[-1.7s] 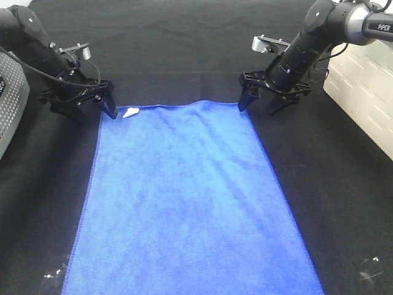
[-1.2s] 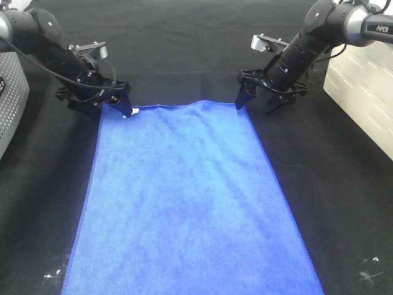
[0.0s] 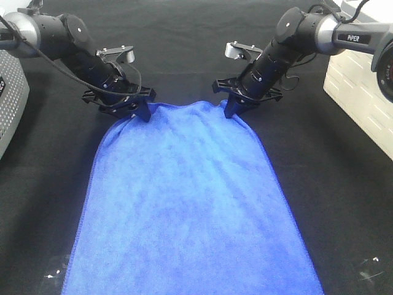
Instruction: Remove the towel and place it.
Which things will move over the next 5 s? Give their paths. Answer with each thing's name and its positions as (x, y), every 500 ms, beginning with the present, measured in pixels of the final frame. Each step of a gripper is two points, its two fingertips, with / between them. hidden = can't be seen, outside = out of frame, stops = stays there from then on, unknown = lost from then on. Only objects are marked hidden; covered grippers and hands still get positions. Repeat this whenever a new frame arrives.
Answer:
blue towel: (187, 211) (187, 211) (188, 205) (187, 196) (187, 185) (187, 180) (187, 181) (187, 184) (187, 189) (187, 192) (186, 194)
left gripper: (134, 119)/(148, 121) (133, 124)/(136, 124) (133, 111)/(136, 111) (134, 84)/(137, 84) (136, 65)/(140, 63) (136, 60)/(139, 59) (135, 69)/(139, 68) (138, 75)/(141, 73) (139, 86)/(143, 85) (140, 95)/(145, 93) (141, 90)/(151, 80)
right gripper: (227, 117)/(231, 117) (228, 119)/(231, 117) (229, 89)/(232, 88) (234, 72)/(237, 70) (236, 53)/(239, 53) (238, 45)/(241, 45) (238, 47)/(241, 47) (238, 61)/(241, 61) (237, 73)/(240, 73) (236, 74)/(240, 75) (234, 62)/(242, 69)

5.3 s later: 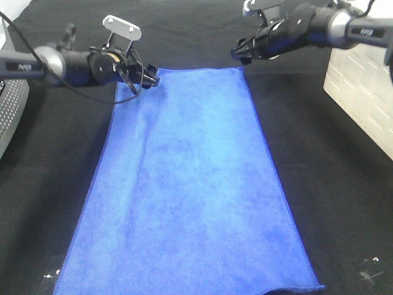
left gripper: (142, 88)/(153, 75) (131, 77)/(143, 74) (92, 63)/(101, 61) (52, 49)/(58, 49) (28, 41)/(33, 42) outside outside outside outside outside outside
right gripper: (236, 56)/(247, 63) (238, 60)/(251, 53) outside outside outside outside outside outside outside outside outside

